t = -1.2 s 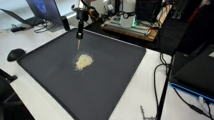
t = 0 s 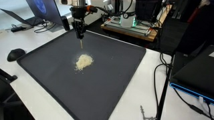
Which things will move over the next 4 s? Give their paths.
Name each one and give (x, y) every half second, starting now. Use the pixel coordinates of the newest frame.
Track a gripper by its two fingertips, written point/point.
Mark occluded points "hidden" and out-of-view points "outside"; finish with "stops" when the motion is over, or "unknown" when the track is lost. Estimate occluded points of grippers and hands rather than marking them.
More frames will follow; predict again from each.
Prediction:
wooden stick: (81, 42) (83, 40) (87, 46) (86, 51) (83, 54) (82, 53) (83, 56) (85, 57) (84, 50)
gripper: (80, 38)/(81, 39) (81, 36)/(83, 37) (86, 41)/(88, 42) (84, 49)/(86, 49) (81, 51)/(83, 51) (79, 50)/(81, 50) (81, 53)/(84, 54) (83, 54)/(85, 55) (83, 48)/(85, 49)

